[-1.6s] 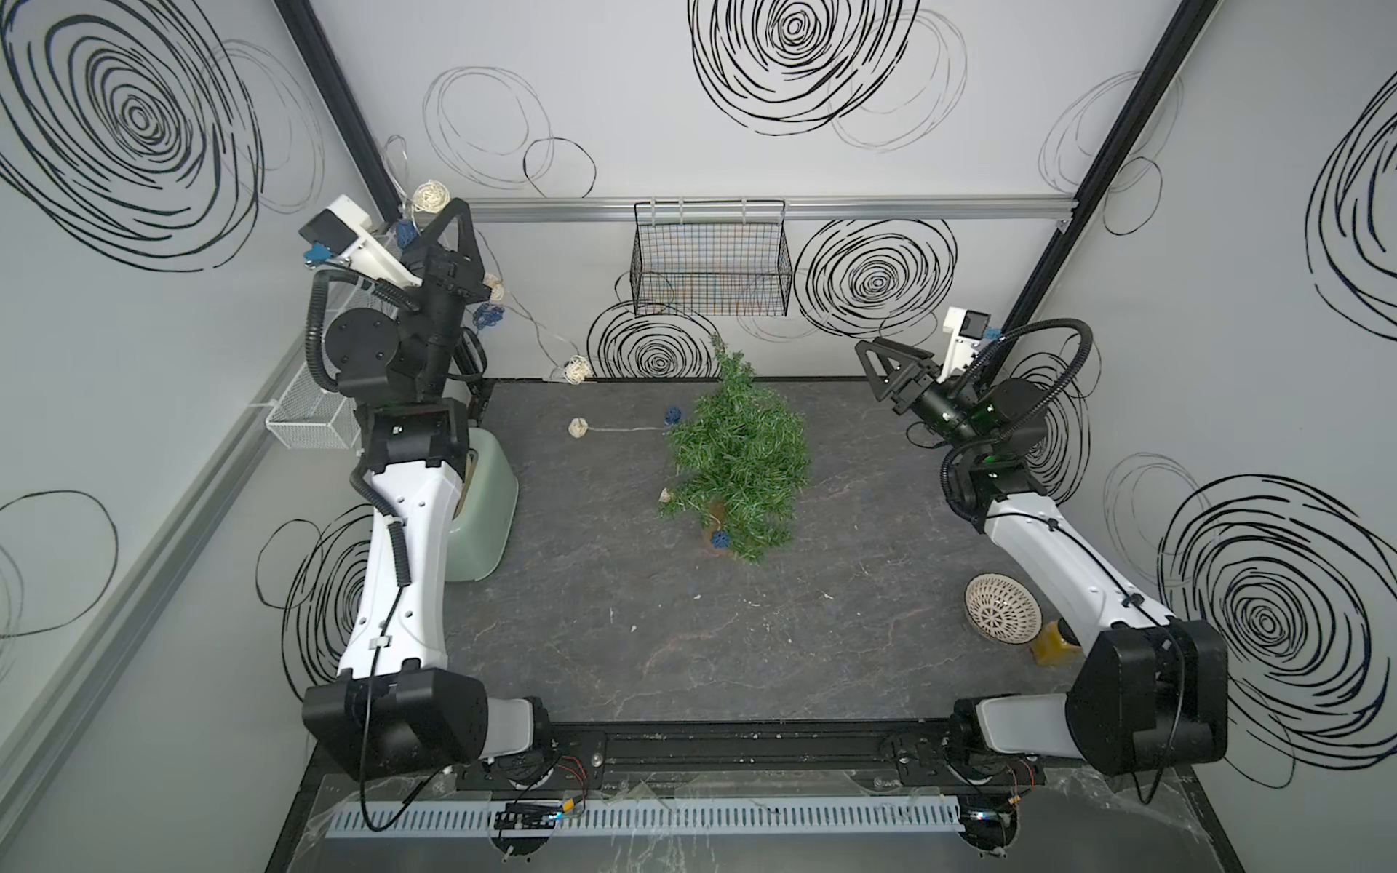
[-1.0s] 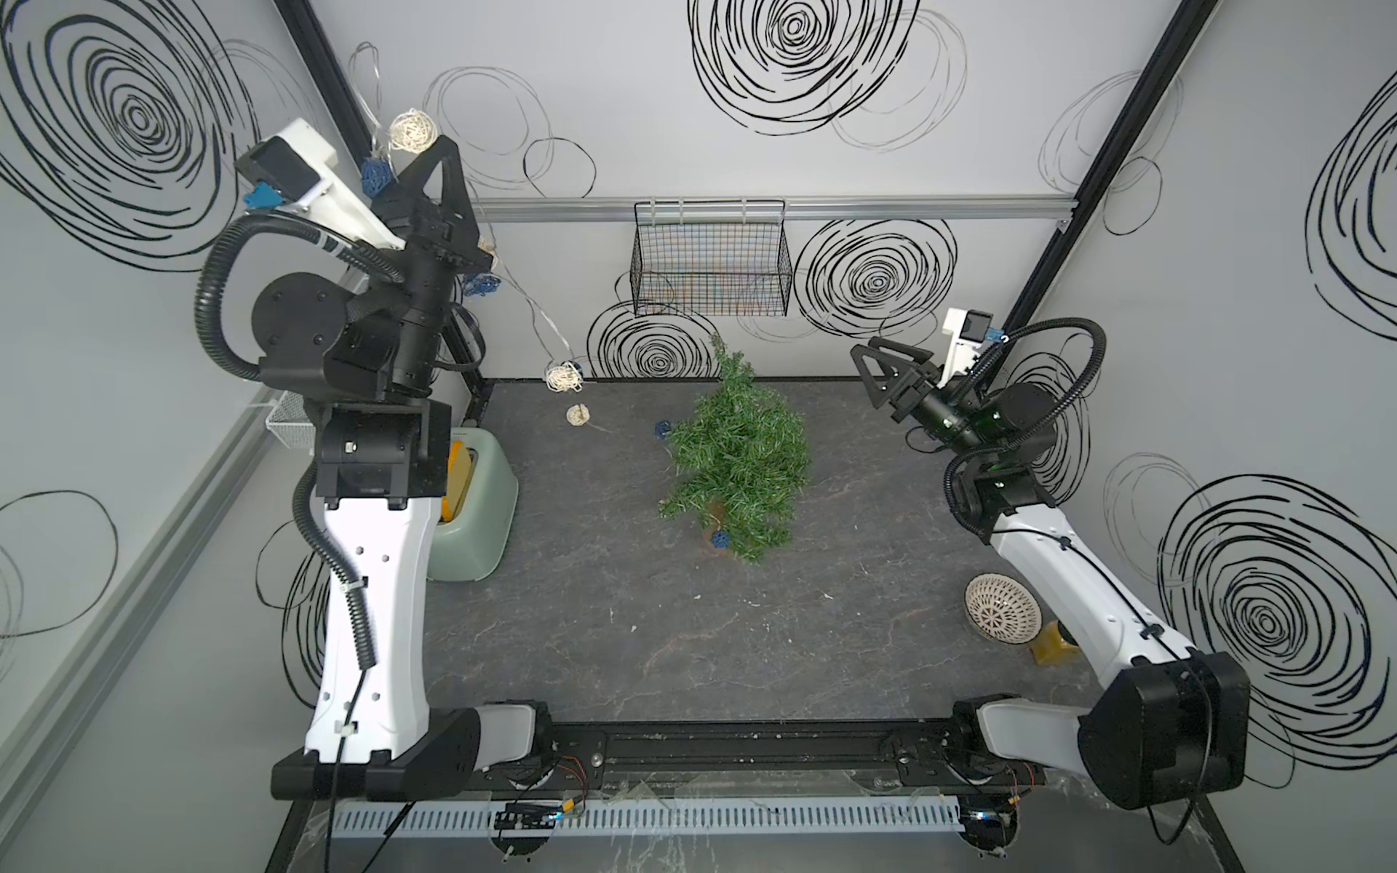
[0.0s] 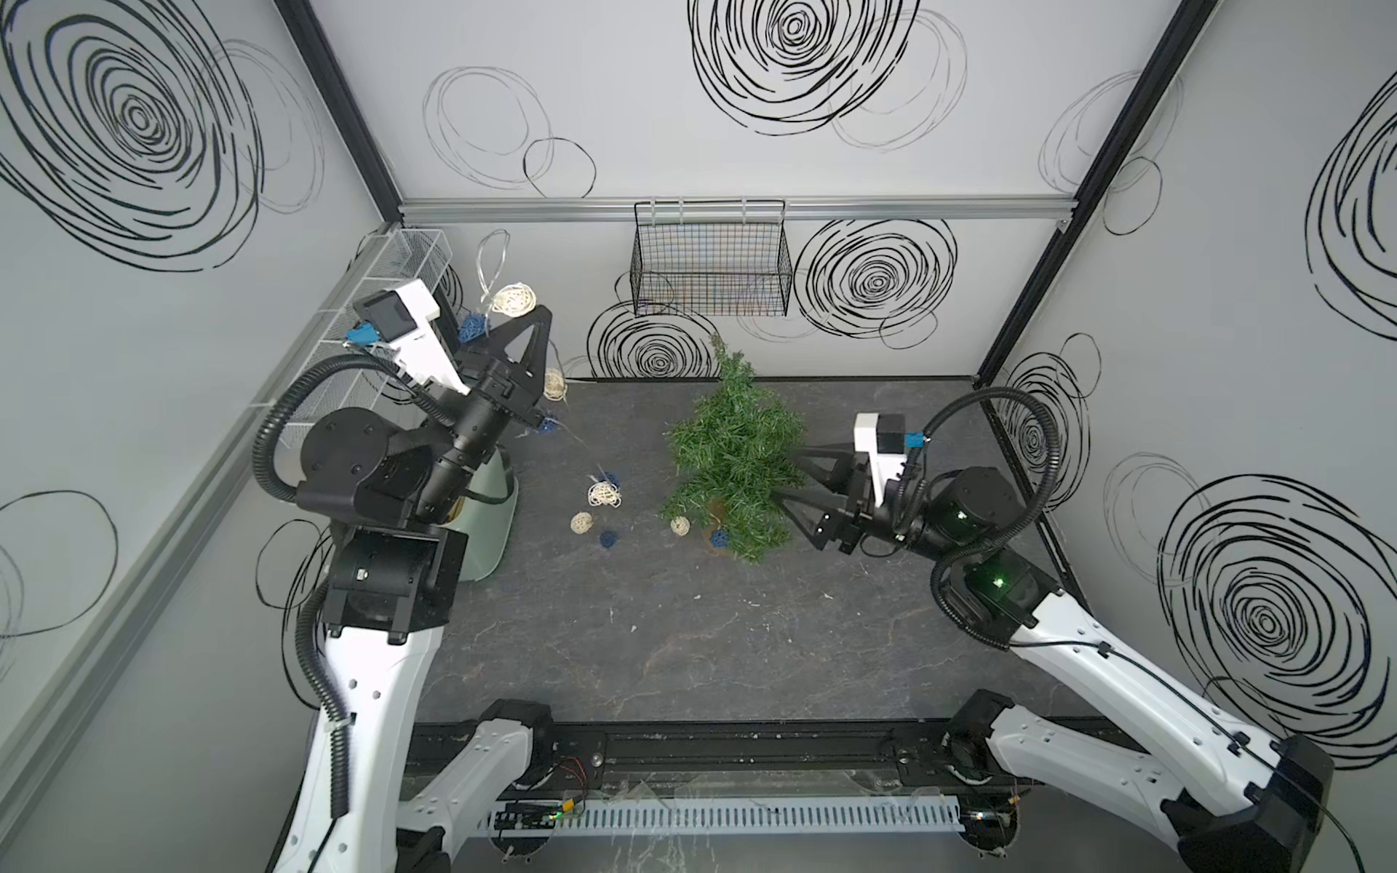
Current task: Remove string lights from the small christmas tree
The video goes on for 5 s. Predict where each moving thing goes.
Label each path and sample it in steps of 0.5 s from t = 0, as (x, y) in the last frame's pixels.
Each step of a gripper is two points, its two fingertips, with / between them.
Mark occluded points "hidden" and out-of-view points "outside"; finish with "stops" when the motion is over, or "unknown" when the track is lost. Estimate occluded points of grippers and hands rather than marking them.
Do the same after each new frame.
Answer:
string lights with blue and white balls: (565, 426) (559, 431) (554, 437) (550, 441) (550, 447) (544, 461) (554, 465) (603, 477) (676, 493) (754, 539) (788, 560)
robot's left gripper: (545, 309)/(546, 309) (539, 344)/(540, 344) (544, 339)/(545, 340) (547, 341)/(548, 341) (549, 348)/(550, 348) (532, 353)/(534, 354) (526, 349)/(527, 349) (526, 346)/(527, 347) (595, 366)/(595, 367) (740, 462)/(741, 463) (760, 505)/(761, 506)
robot's right gripper: (770, 492)/(785, 453) (678, 604)/(695, 559) (630, 603)/(648, 560) (609, 585)/(630, 546) (611, 561)/(612, 559) (628, 490)/(630, 487) (645, 454)/(647, 451) (651, 434)/(653, 431) (785, 453)/(787, 449) (827, 500)/(829, 498) (888, 509)/(891, 509)

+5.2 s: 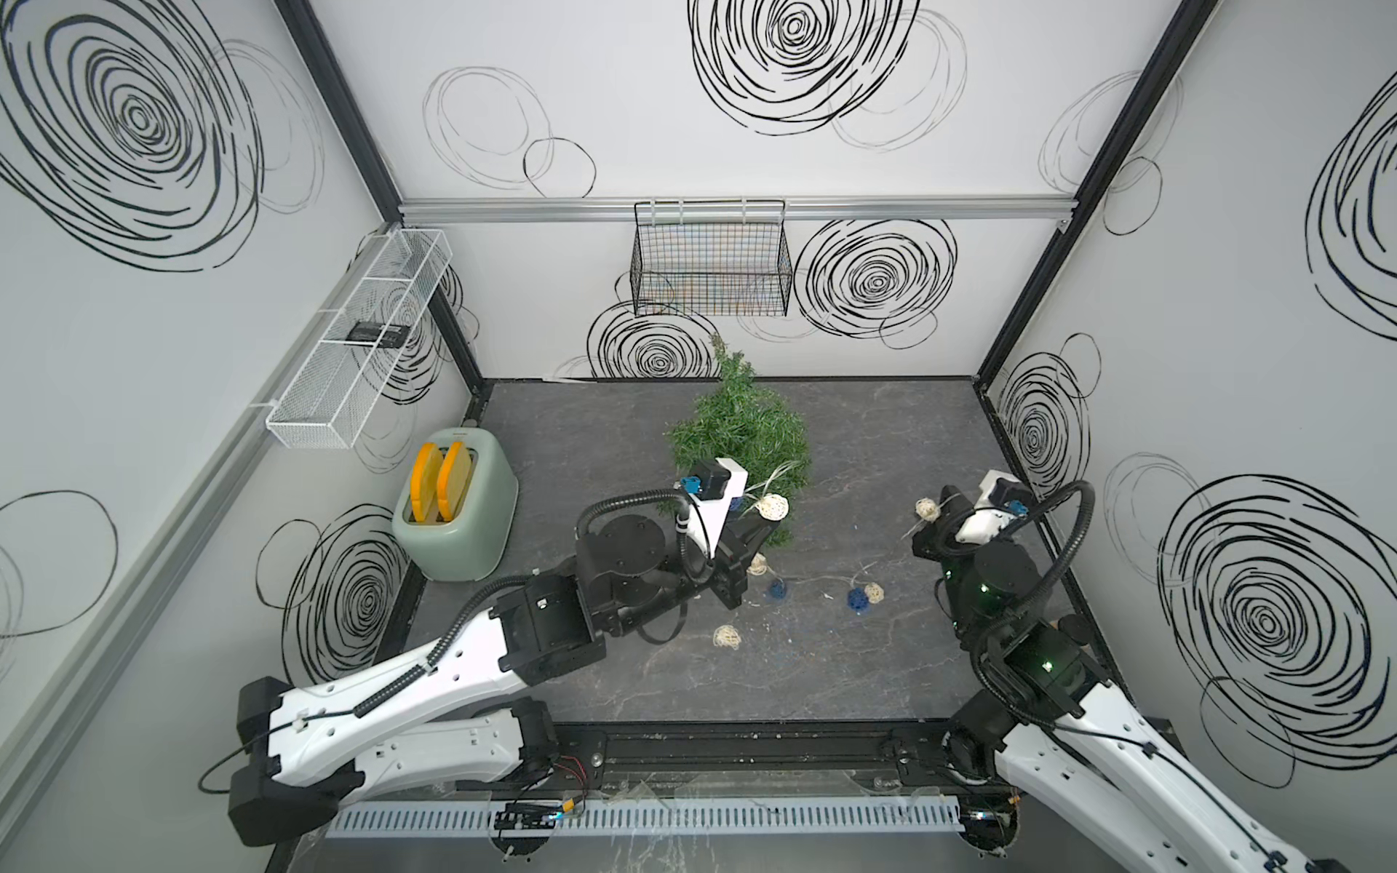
string lights with blue and white balls: (801, 559) (832, 537) (849, 532) (845, 556) (840, 574) (840, 581) stops
robot's left gripper: (776, 517)/(777, 517) (789, 527)/(790, 528) (812, 540)/(813, 541) (827, 544)/(828, 545) (856, 540)/(857, 541) (856, 528)/(901, 563) (853, 533)/(905, 585) (569, 411)/(632, 417) (536, 497)/(591, 493) stops
robot's right gripper: (941, 490)/(943, 490) (1020, 456)/(1022, 458) (1004, 417)/(1006, 418) (879, 486)/(887, 489) (902, 467)/(939, 488) (951, 463)/(986, 491) (951, 456)/(991, 489) (936, 453)/(975, 483) (924, 453)/(962, 480) (925, 454)/(966, 482) (913, 474)/(967, 488)

